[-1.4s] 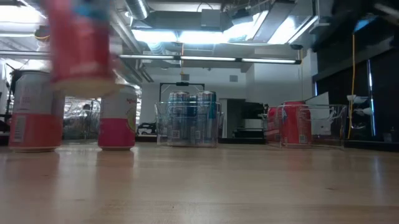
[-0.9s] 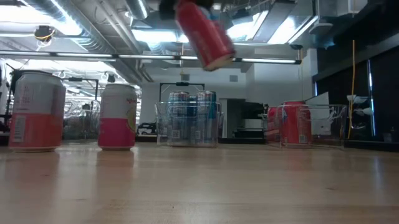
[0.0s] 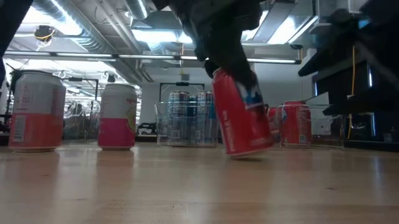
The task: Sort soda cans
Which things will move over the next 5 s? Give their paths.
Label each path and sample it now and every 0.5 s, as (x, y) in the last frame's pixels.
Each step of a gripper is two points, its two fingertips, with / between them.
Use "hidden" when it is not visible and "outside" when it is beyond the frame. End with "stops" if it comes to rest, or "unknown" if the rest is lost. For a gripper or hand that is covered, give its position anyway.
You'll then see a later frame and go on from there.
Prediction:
red Fanta can: (242, 112) (243, 112) (245, 113) (246, 113) (246, 113) (246, 113) (247, 113) (251, 113) (265, 108) (292, 98) (320, 87)
robot's left gripper: (247, 94)/(251, 84) (255, 92)/(261, 78) (231, 46)/(232, 24) (172, 57)/(159, 39) (163, 20)/outside (160, 30)/(144, 4) (157, 37)/(140, 13) stops
robot's right gripper: (327, 112)/(302, 74) (319, 119)/(295, 81) (333, 127)/(299, 89) (321, 117)/(283, 82) (273, 52)/(238, 30) (250, 11)/(218, 6) (258, 65)/(220, 67) (258, 96)/(222, 94) (271, 75)/(243, 73) (312, 54)/(297, 49) (318, 81)/(307, 75)

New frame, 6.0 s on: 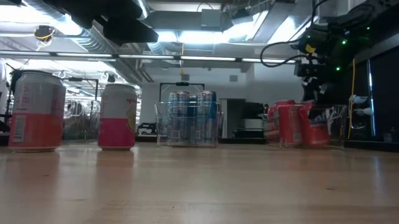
white and pink can: (117, 117) (117, 117) (117, 117) (117, 117) (117, 117) (117, 117) (117, 117) (117, 117) (117, 117) (117, 117) (119, 108)
robot's left gripper: (157, 36)/(140, 13) (157, 36)/(140, 13) (157, 36)/(140, 12) (157, 36)/(140, 12) (164, 45)/(154, 25) (169, 49)/(164, 27) (168, 55)/(171, 41) (152, 54)/(163, 38) (124, 81)/(141, 71) (119, 100)/(136, 97) (117, 107)/(130, 106)
robot's right gripper: (310, 120)/(303, 114) (312, 113)/(304, 107) (315, 104)/(305, 98) (316, 102)/(306, 96) (281, 62)/(272, 52) (260, 60)/(249, 42) (280, 79)/(266, 54) (290, 92)/(277, 65) stops

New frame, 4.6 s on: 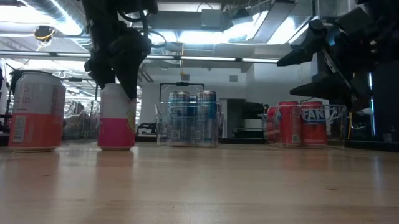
white and pink can: (117, 117) (120, 106) (122, 85) (118, 68) (107, 84) (100, 100) (96, 111) (92, 121) stops
robot's left gripper: (118, 103)/(134, 100) (118, 107)/(129, 106) (126, 68)/(137, 68) (115, 58)/(129, 63) (107, 75)/(121, 81) (97, 96)/(112, 102) (89, 106)/(104, 112) (89, 106)/(106, 114) (88, 104)/(104, 112) (101, 82)/(117, 86) (105, 59)/(118, 49)

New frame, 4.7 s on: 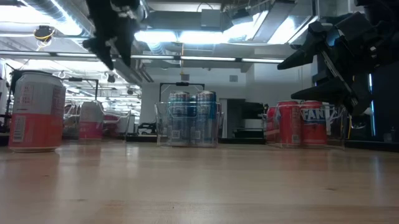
white and orange can: (37, 112) (37, 112) (37, 112) (37, 112) (37, 112) (59, 94) (112, 52) (109, 68) (109, 88) (108, 108) (104, 119)
robot's left gripper: (114, 72)/(129, 69) (93, 50)/(105, 36) (50, 63)/(65, 55) (47, 88)/(62, 81) (39, 103)/(53, 98) (54, 92)/(63, 85) (110, 46)/(122, 38) (105, 60)/(120, 61) (107, 82)/(121, 84) (105, 98)/(120, 100) (98, 111)/(114, 112)

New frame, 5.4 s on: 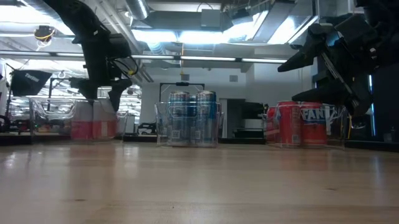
robot's left gripper: (100, 110)/(117, 111) (99, 109)/(116, 111) (98, 110)/(115, 113) (97, 110)/(114, 113) (114, 86)/(128, 85) (120, 59)/(121, 41) (39, 41)/outside (0, 32)/outside outside outside outside
robot's right gripper: (291, 99)/(278, 71) (291, 99)/(278, 71) (291, 99)/(278, 71) (291, 99)/(278, 71) (291, 99)/(278, 71) (291, 99)/(278, 71) (291, 99)/(278, 71) (291, 99)/(278, 71) (291, 99)/(278, 72) (287, 109)/(274, 80) (286, 106)/(273, 77)

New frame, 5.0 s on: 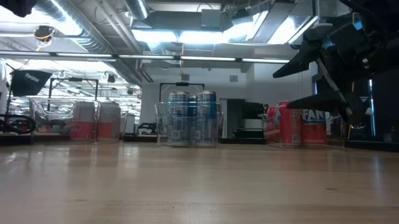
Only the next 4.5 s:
robot's left gripper: outside outside (60, 68)/(60, 56) (98, 62)/(99, 60) (120, 56)/(123, 53) (113, 61)/(118, 56) (114, 62)/(122, 47) (58, 20)/outside outside outside
robot's right gripper: (286, 106)/(273, 77) (286, 106)/(273, 77) (284, 103)/(272, 74) (284, 104)/(272, 75) (285, 105)/(273, 76) (285, 106)/(273, 77) (279, 83)/(267, 54) (276, 75)/(264, 45) (277, 78)/(265, 48) (279, 85)/(266, 54)

